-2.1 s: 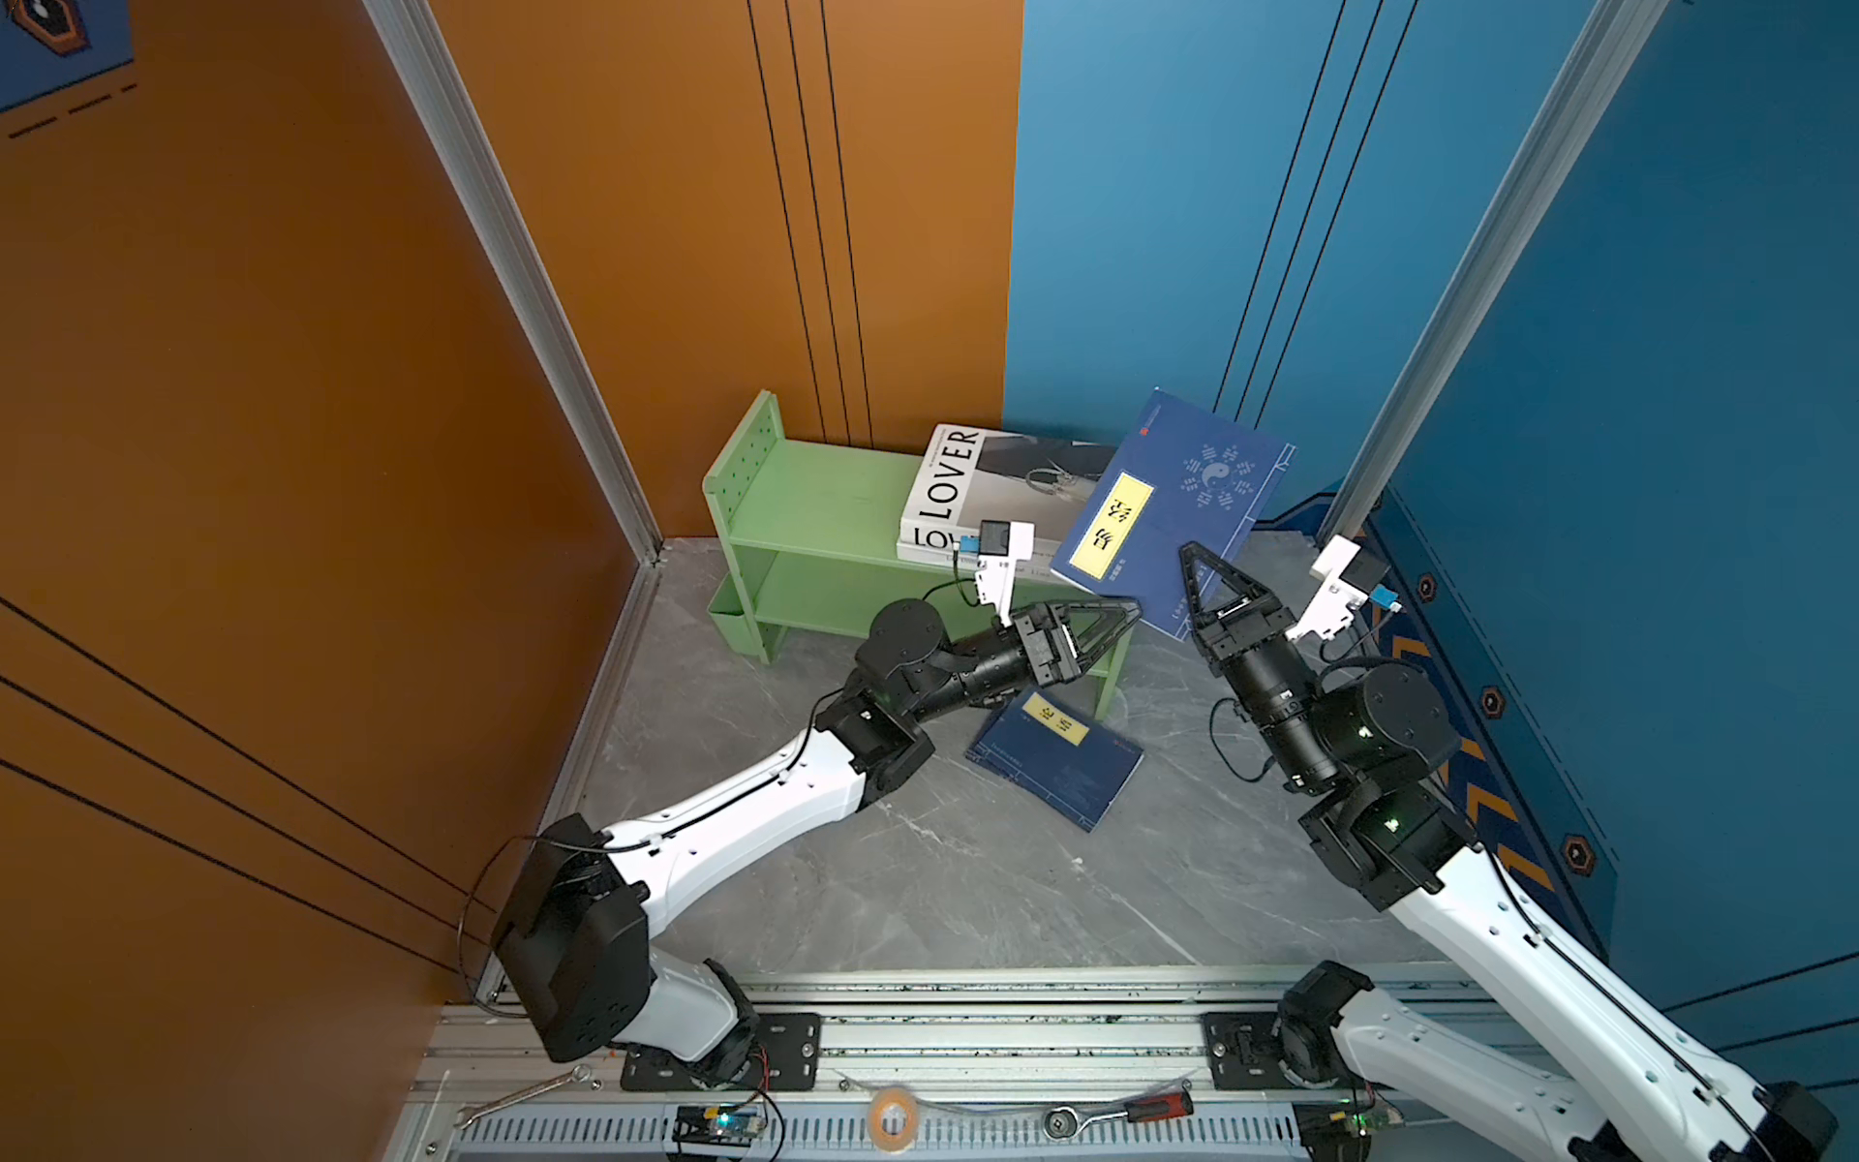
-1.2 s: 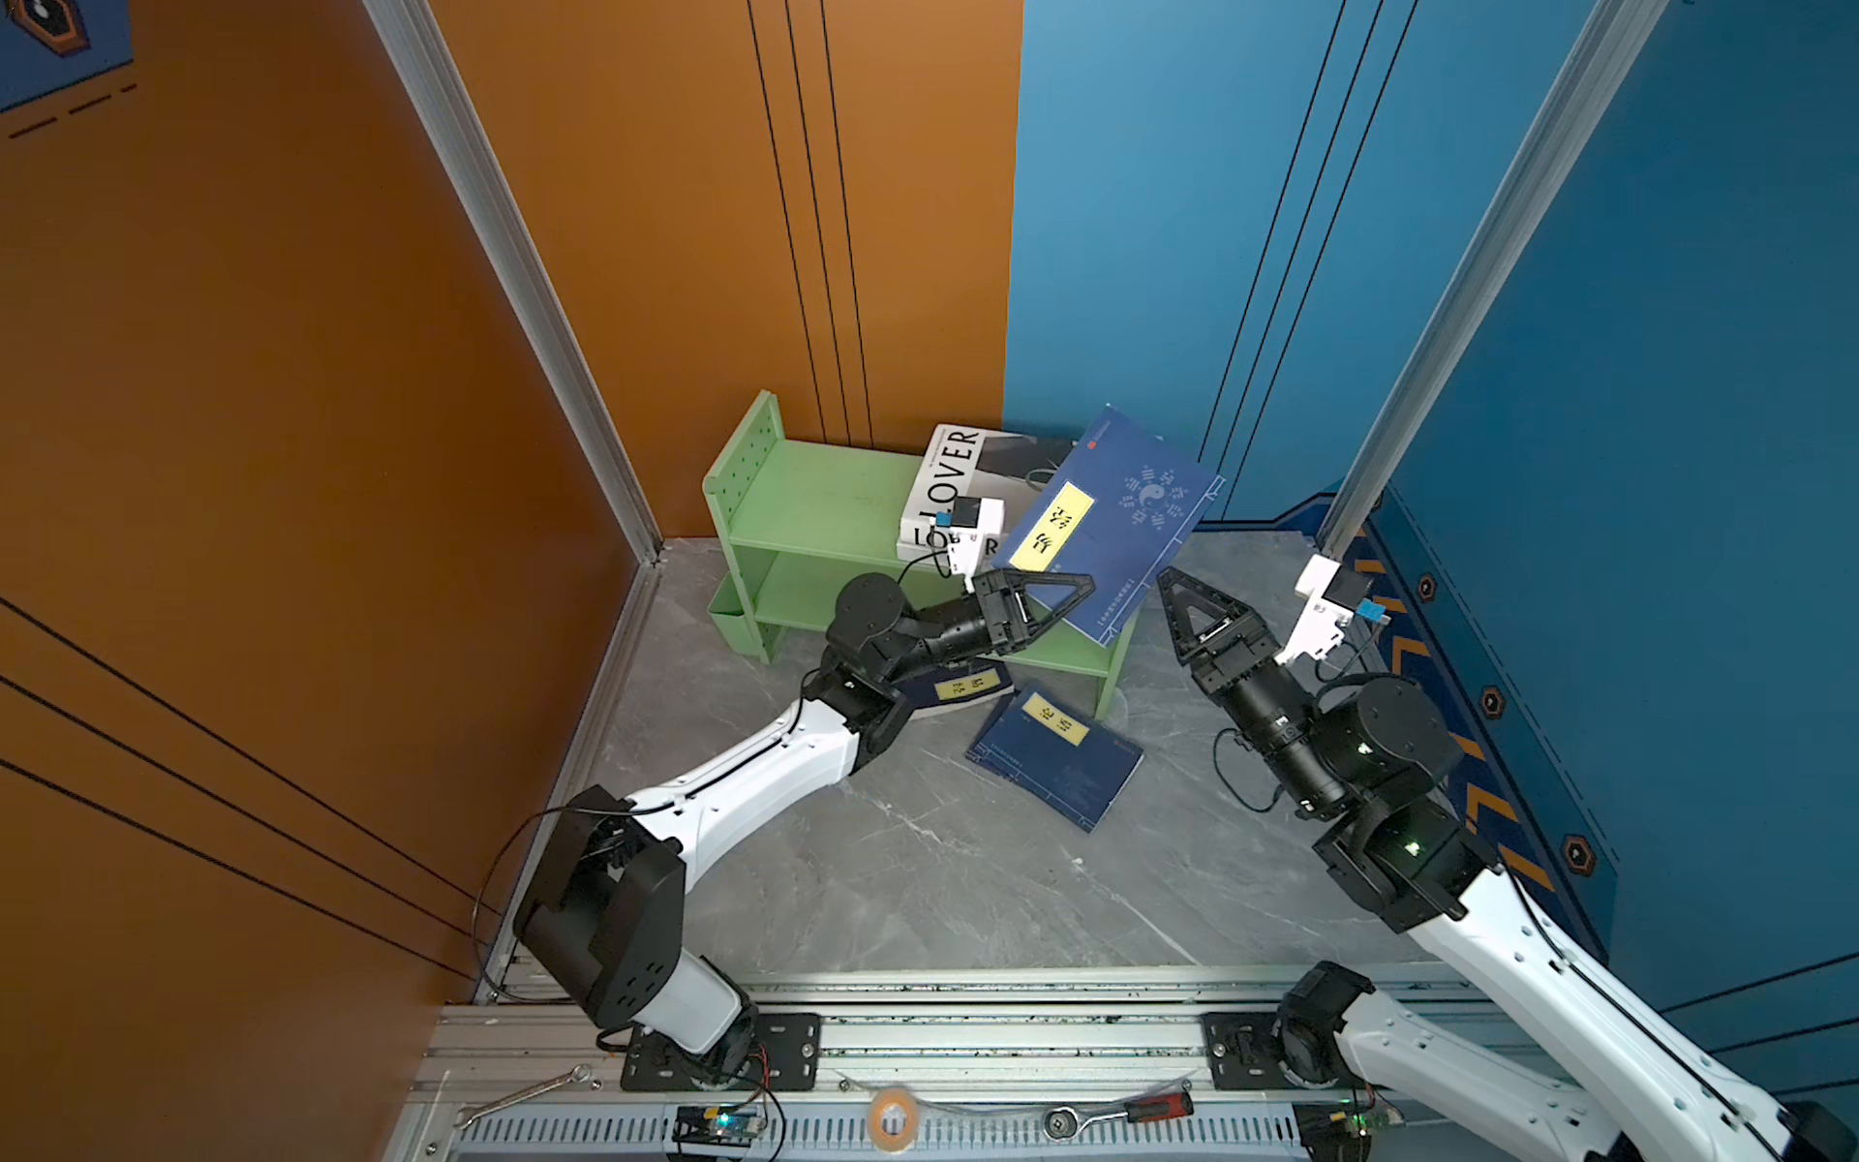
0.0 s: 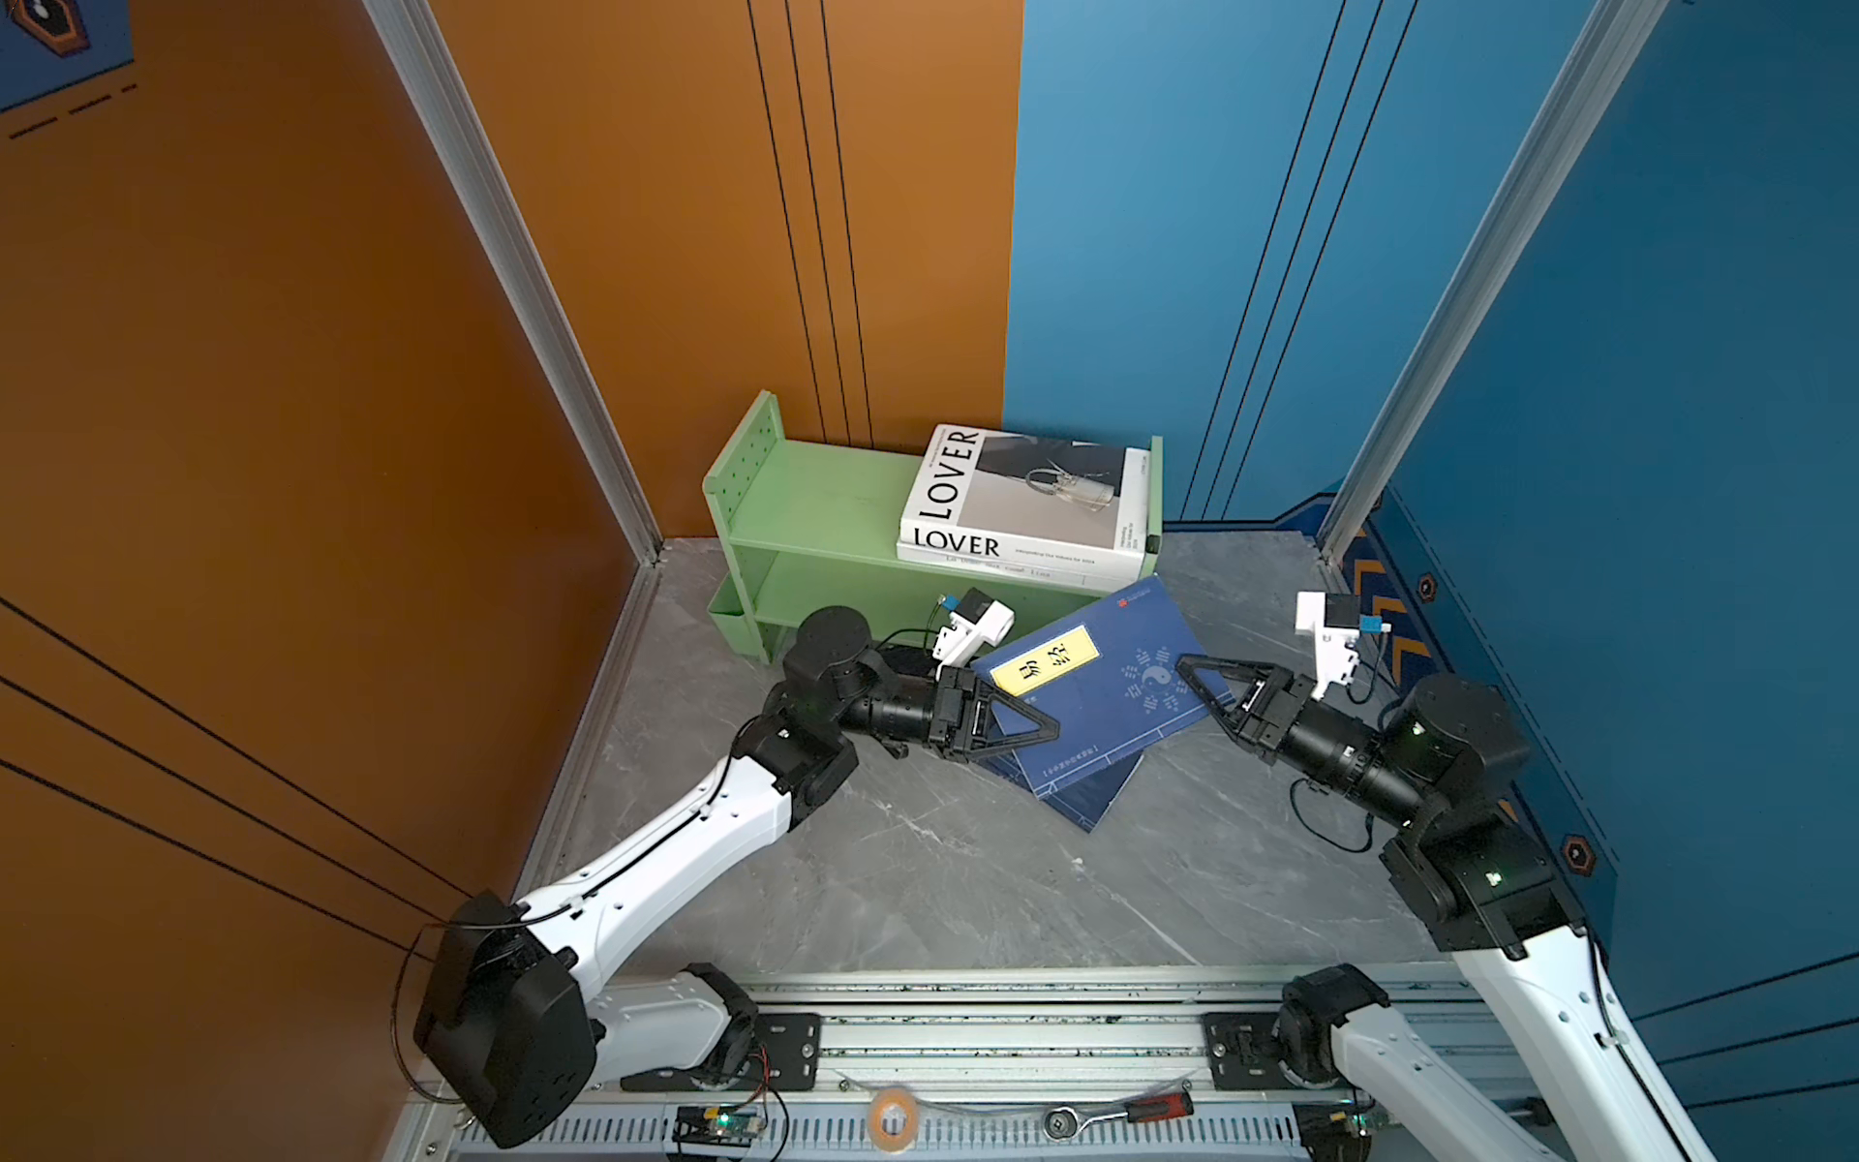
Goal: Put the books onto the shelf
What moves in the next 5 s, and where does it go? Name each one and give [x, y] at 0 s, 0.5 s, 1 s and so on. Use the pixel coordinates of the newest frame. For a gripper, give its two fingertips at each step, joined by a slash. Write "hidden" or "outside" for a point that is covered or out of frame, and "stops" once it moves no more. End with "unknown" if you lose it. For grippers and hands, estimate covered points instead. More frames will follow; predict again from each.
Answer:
blue book with yellow label: [1089, 683] [1095, 735] [1031, 727] [998, 675] [992, 633] [990, 621] [990, 616] [995, 615] [1014, 622] [1029, 622] [1038, 622]
robot's left gripper: [1056, 734]/[1056, 732] [974, 719]/[990, 706] [848, 720]/[865, 691] [838, 744]/[853, 712] [859, 743]/[879, 712] [889, 701]/[907, 673] [910, 668]/[919, 645] [931, 639]/[933, 635] [948, 643]/[949, 639] [969, 642]/[969, 638] [981, 643]/[982, 639]
robot's right gripper: [1179, 662]/[1182, 667] [1168, 721]/[1169, 724] [1092, 731]/[1094, 735] [1051, 652]/[1053, 657] [1050, 623]/[1052, 628] [1048, 624]/[1050, 629] [1048, 621]/[1049, 626] [1048, 622]/[1050, 630] [1071, 643]/[1094, 680] [1164, 665]/[1213, 711] [1104, 669]/[1168, 698]

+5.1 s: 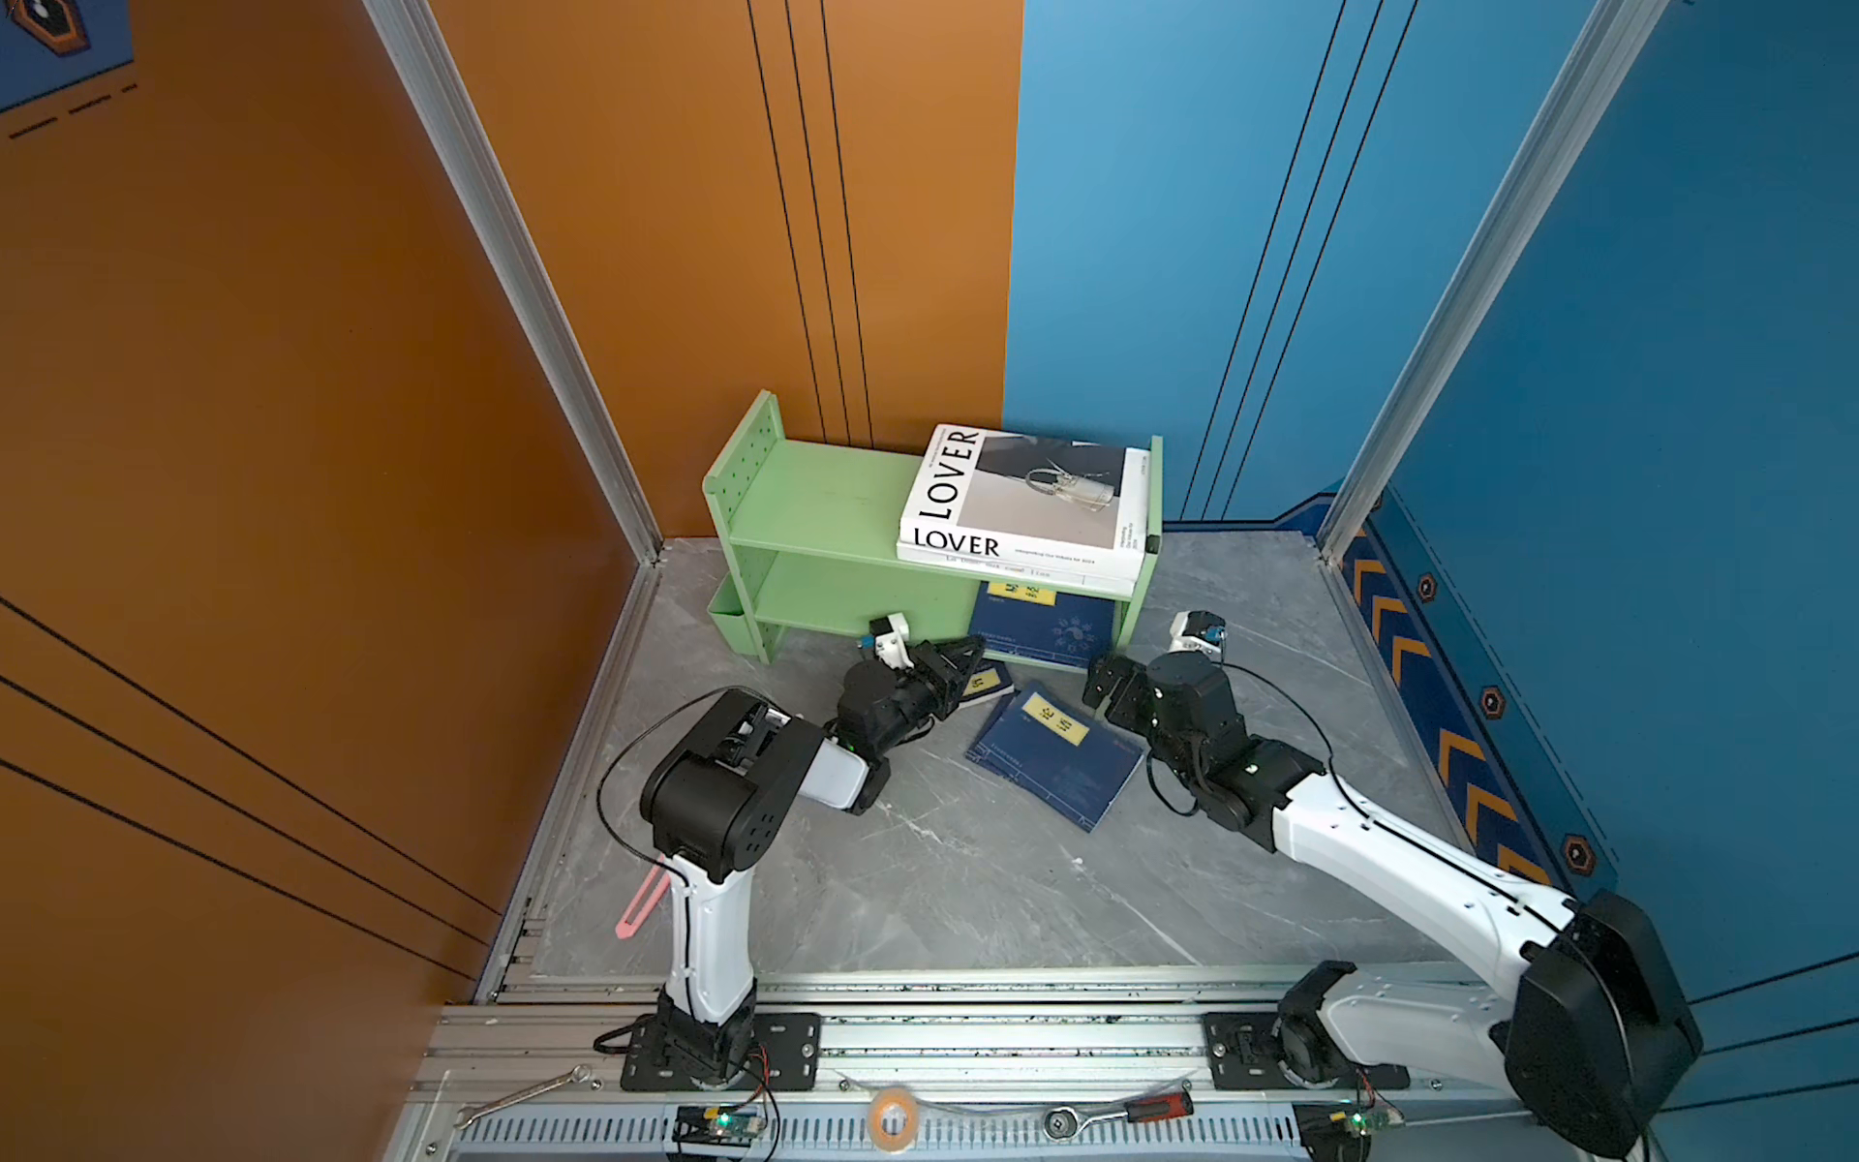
blue book with yellow label: [1054, 755] [1054, 755] [1054, 755] [1054, 755] [1054, 755] [1054, 755] [1044, 755] [1010, 748] [966, 728] [922, 707] [883, 690]
robot's left gripper: [982, 644]/[983, 640] [983, 644]/[984, 640] [972, 650]/[974, 631] [921, 669]/[931, 645] [938, 738]/[972, 714] [976, 808]/[1012, 782] [1007, 798]/[1037, 770] [1001, 793]/[1021, 772] [991, 781]/[994, 778] [960, 767]/[963, 763] [888, 736]/[889, 733]
robot's right gripper: [1093, 658]/[1158, 685] [1079, 643]/[1147, 671] [1083, 647]/[1150, 676] [1061, 646]/[1131, 670] [1072, 711]/[1142, 726] [1100, 733]/[1163, 750] [1076, 740]/[1128, 751] [1025, 786]/[1078, 787] [1024, 779]/[1078, 785] [1064, 765]/[1113, 797] [1041, 745]/[1064, 775]

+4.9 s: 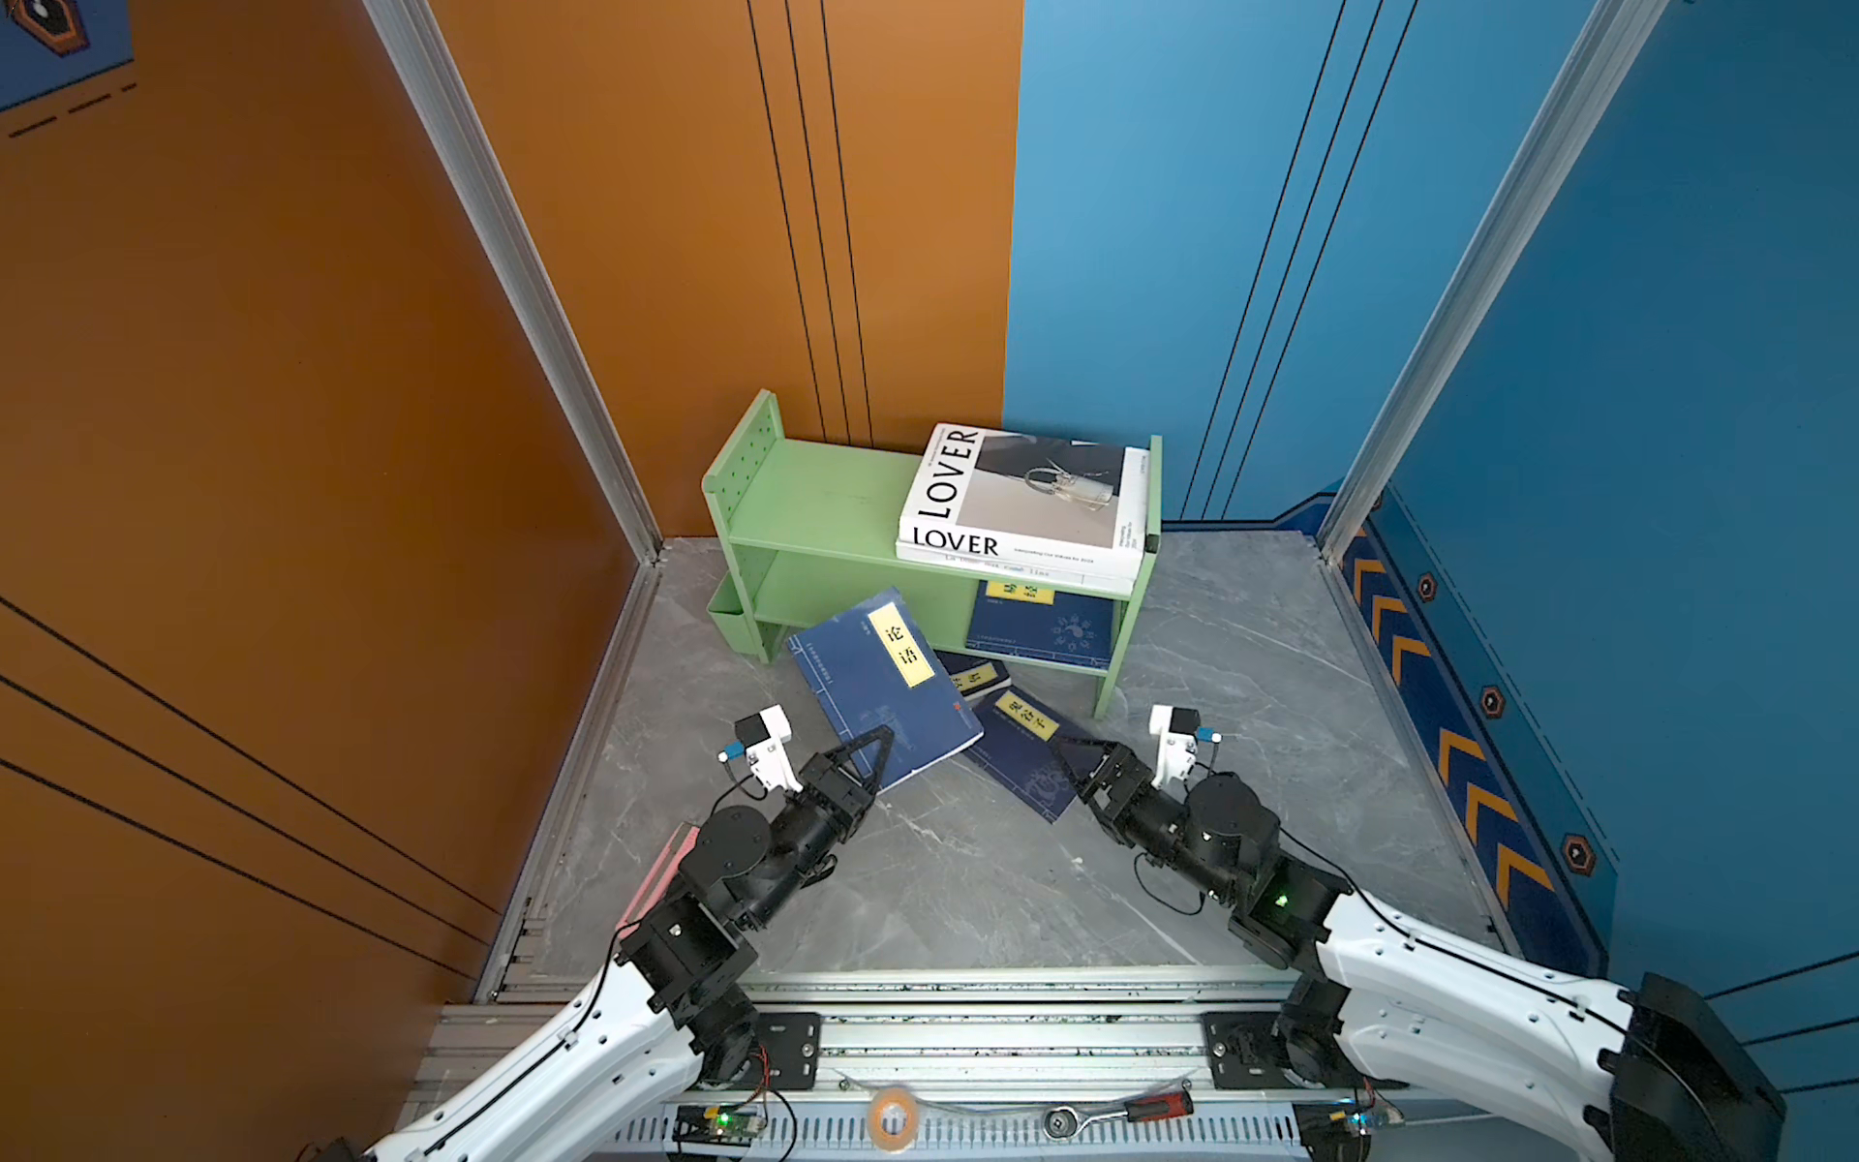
blue book with yellow label: [883, 688] [889, 697] [889, 680] [893, 682] [937, 669] [983, 659] [996, 667] [996, 668] [996, 668] [981, 675] [965, 656]
robot's left gripper: [889, 735]/[890, 732] [897, 735]/[899, 731] [896, 721]/[897, 717] [903, 720]/[904, 716] [854, 716]/[861, 679] [843, 713]/[847, 676] [886, 709]/[893, 680] [928, 709]/[938, 685] [940, 679]/[942, 675] [928, 689]/[929, 684] [920, 677]/[922, 672]
robot's right gripper: [1050, 742]/[1073, 773] [975, 730]/[996, 755] [927, 734]/[944, 758] [916, 729]/[919, 735] [960, 707]/[962, 711] [1017, 696]/[1019, 699] [1025, 708]/[1026, 711] [1026, 708]/[1028, 711] [1027, 711]/[1029, 714] [1020, 711]/[1022, 715] [1036, 684]/[1058, 709]

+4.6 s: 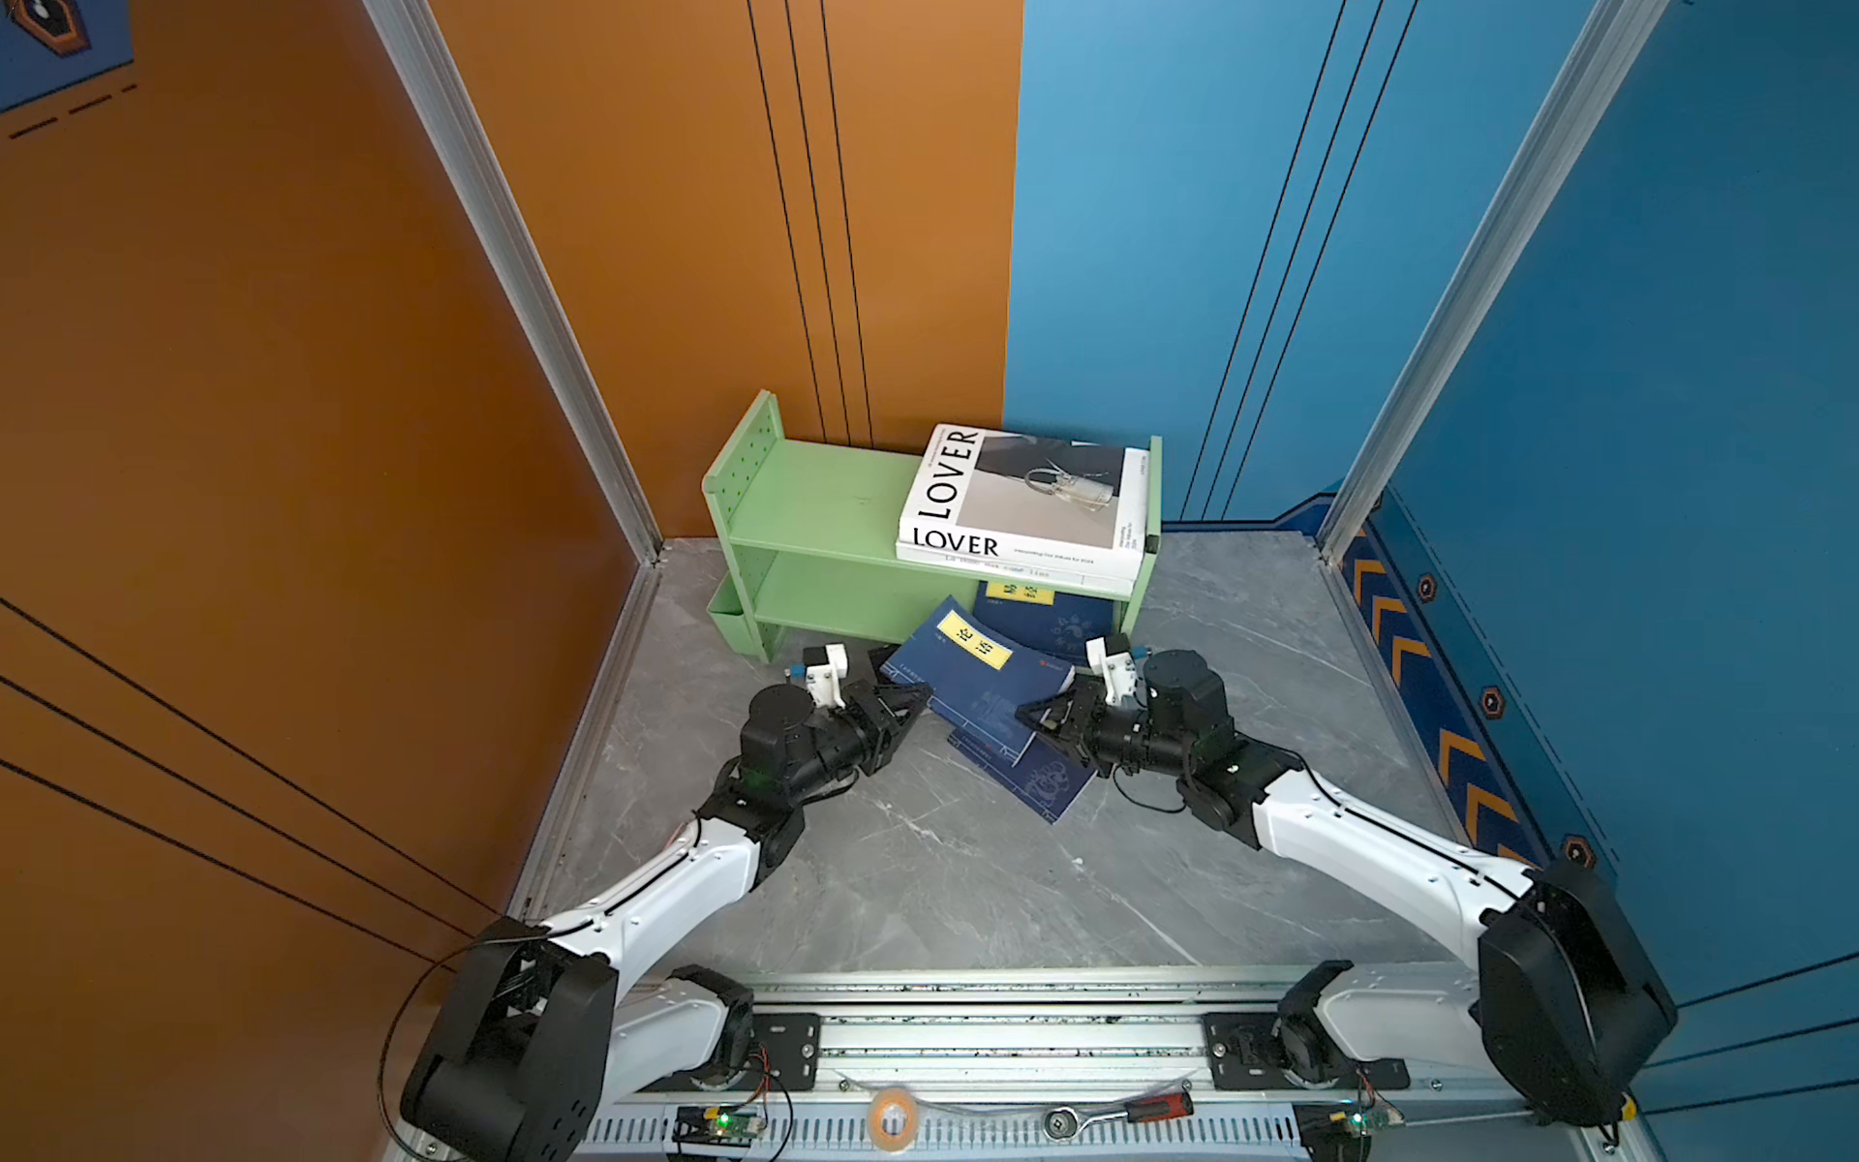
blue book with yellow label: [976, 677] [961, 648] [977, 612] [1005, 602] [1034, 599] [1046, 598] stops
robot's left gripper: [926, 693]/[927, 688] [922, 661]/[924, 657] [941, 616]/[940, 611] [982, 579]/[981, 575] [1017, 592]/[1018, 587] [1024, 609]/[1026, 604] [1025, 623]/[1036, 595] [993, 621]/[1013, 584] [954, 678]/[988, 649] [911, 744]/[961, 729] [933, 781]/[988, 761]
robot's right gripper: [1020, 710]/[1024, 717] [1044, 681]/[1067, 707] [1113, 682]/[1145, 714] [1139, 697]/[1174, 733] [1159, 701]/[1195, 738] [1170, 701]/[1206, 741] [1169, 704]/[1204, 745] [1170, 708]/[1204, 749] [1168, 710]/[1202, 750] [1106, 746]/[1158, 774] [1083, 729]/[1135, 747]

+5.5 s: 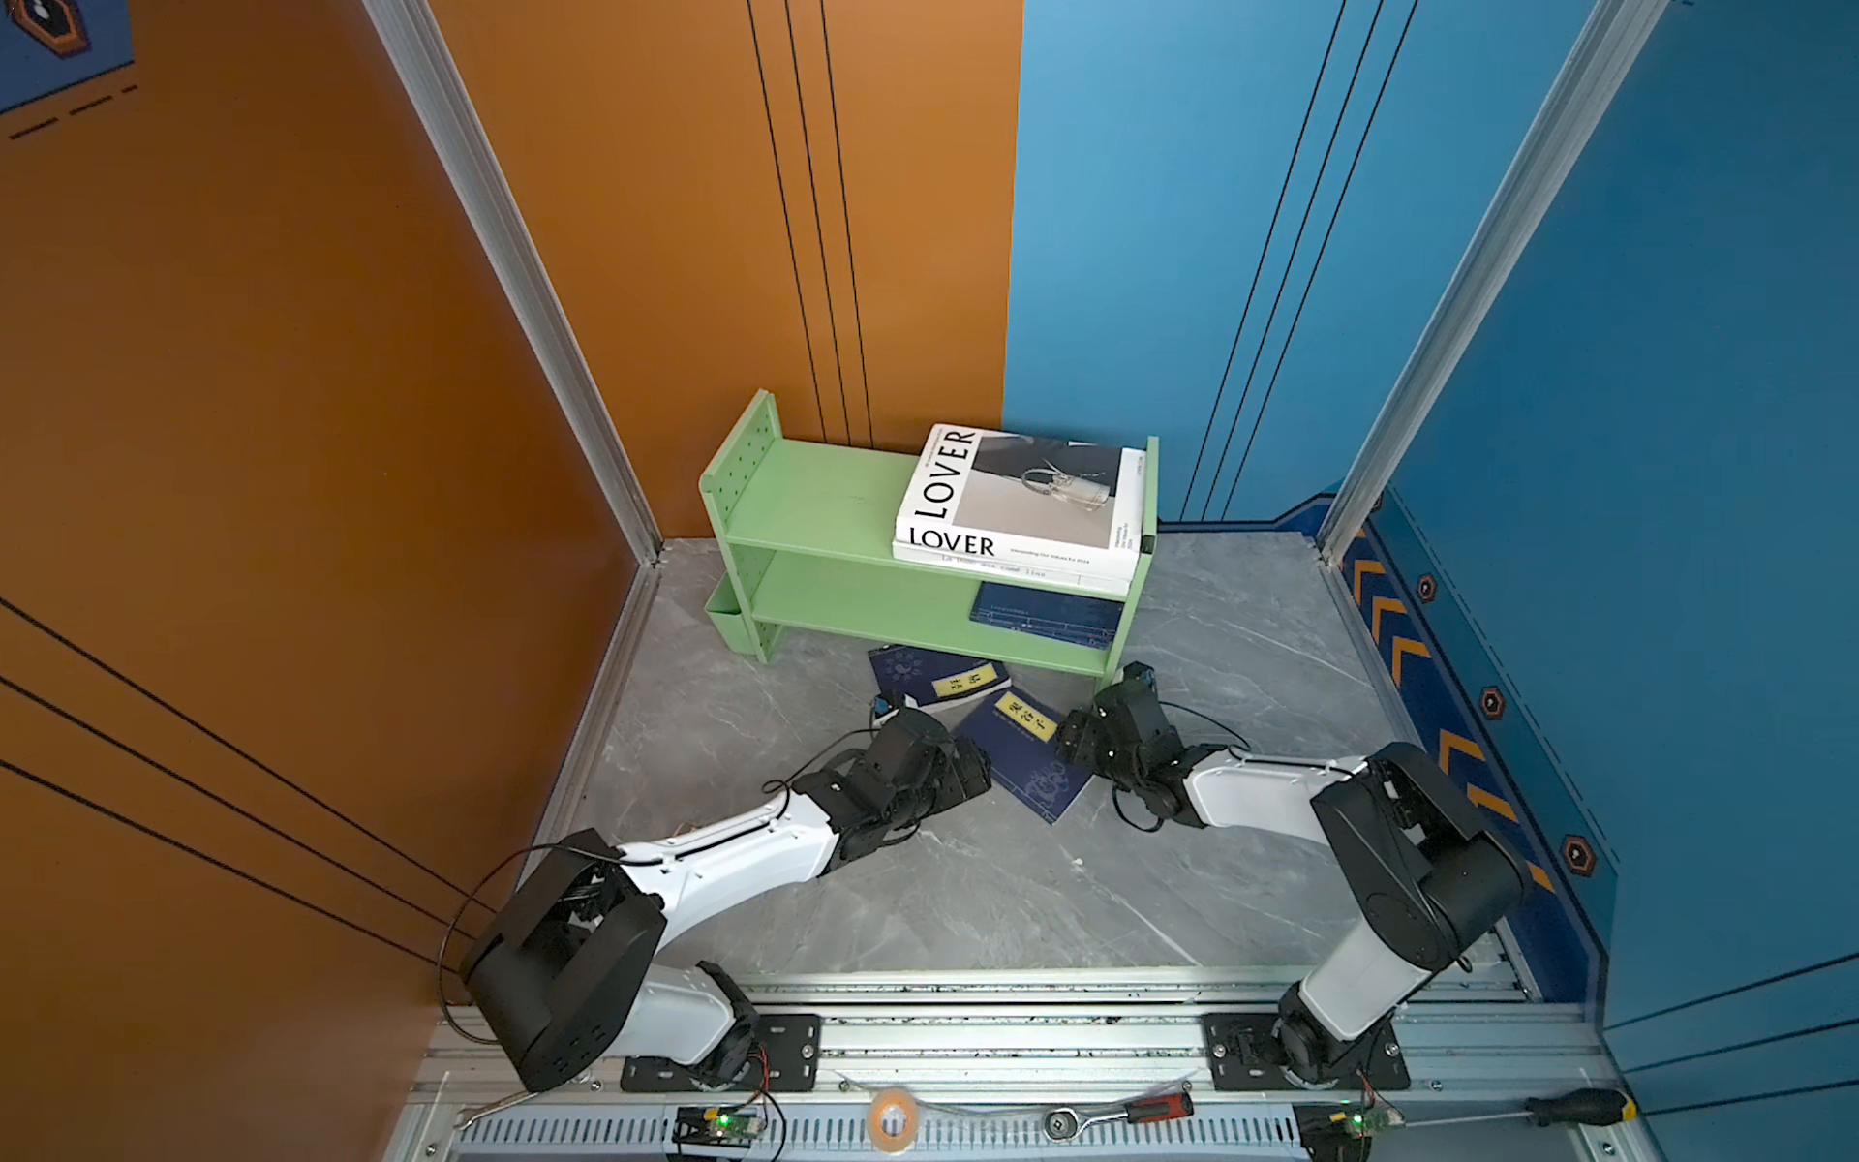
navy book with yellow label: [1028, 749] [1010, 752] [991, 755] [985, 755] [982, 755] [987, 757] [979, 752] [950, 736] [921, 721] [915, 694] [920, 679]
robot's left gripper: [927, 786]/[986, 758] [892, 794]/[947, 759] [892, 785]/[944, 757] [933, 758]/[975, 736] [956, 763]/[981, 742] [978, 777]/[983, 771] [979, 781]/[981, 776] [951, 754]/[954, 752] [907, 745]/[910, 741] [910, 711]/[912, 707] [931, 700]/[932, 696]
robot's right gripper: [1057, 729]/[1106, 746] [999, 783]/[1052, 789] [1010, 753]/[1063, 763] [1007, 763]/[1047, 769] [1001, 771]/[1038, 775] [1000, 771]/[1037, 776] [1020, 748]/[1069, 761] [1064, 724]/[1113, 749] [1025, 725]/[1063, 748] [975, 740]/[1006, 764] [947, 715]/[959, 733]

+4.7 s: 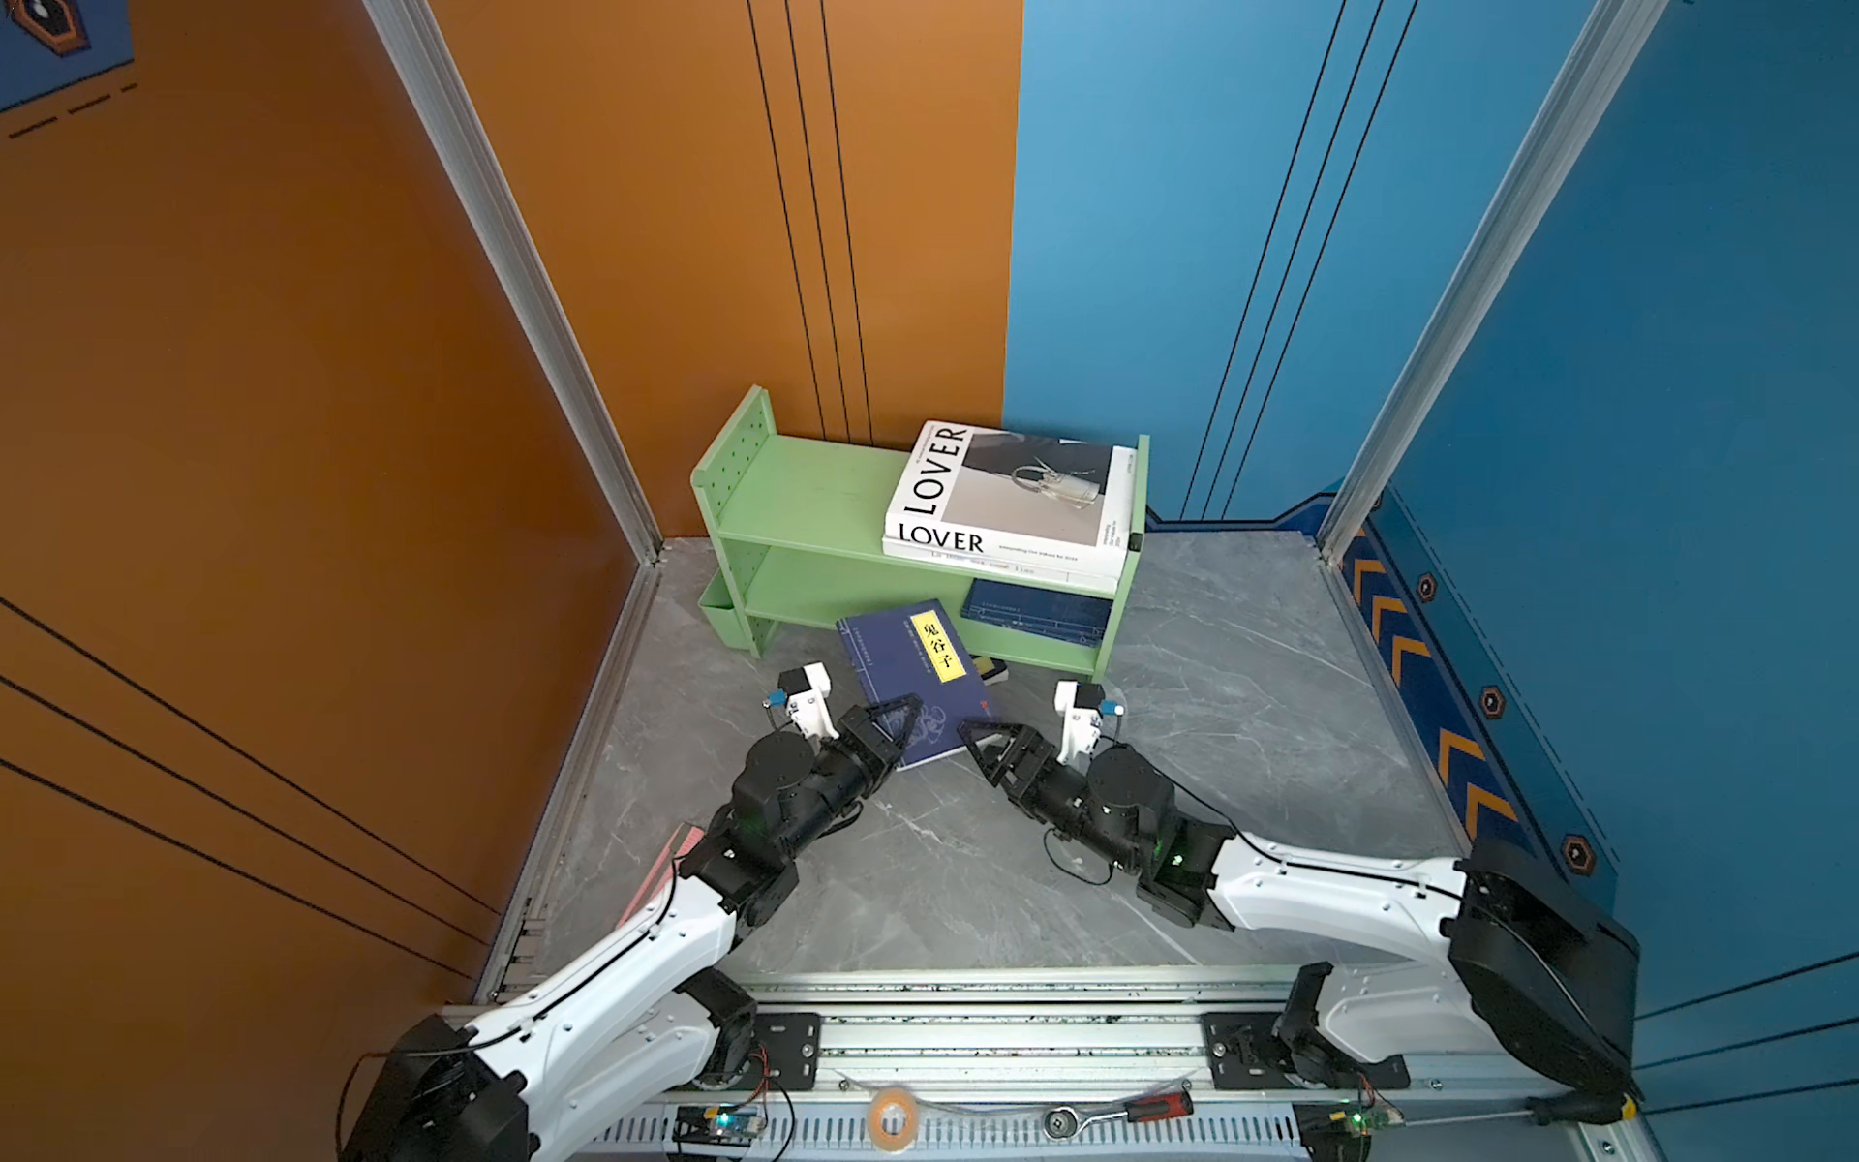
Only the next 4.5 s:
navy book with yellow label: [915, 683] [924, 677] [932, 679] [982, 677] [991, 681] [983, 685] [957, 659] [938, 631] [949, 609] [985, 594]
robot's left gripper: [917, 704]/[919, 700] [929, 700]/[931, 697] [923, 708]/[927, 699] [872, 703]/[883, 666] [912, 708]/[923, 678] [937, 695]/[938, 691] [917, 675]/[917, 671] [898, 638]/[898, 634] [920, 623]/[920, 619] [949, 606]/[948, 603]
robot's right gripper: [961, 727]/[984, 750] [936, 710]/[942, 723] [940, 714]/[941, 717] [1007, 695]/[1009, 698] [1013, 707]/[1015, 710] [1007, 712]/[1009, 714] [1027, 699]/[1046, 721] [1089, 690]/[1111, 717] [1109, 700]/[1131, 729] [1116, 704]/[1139, 734]

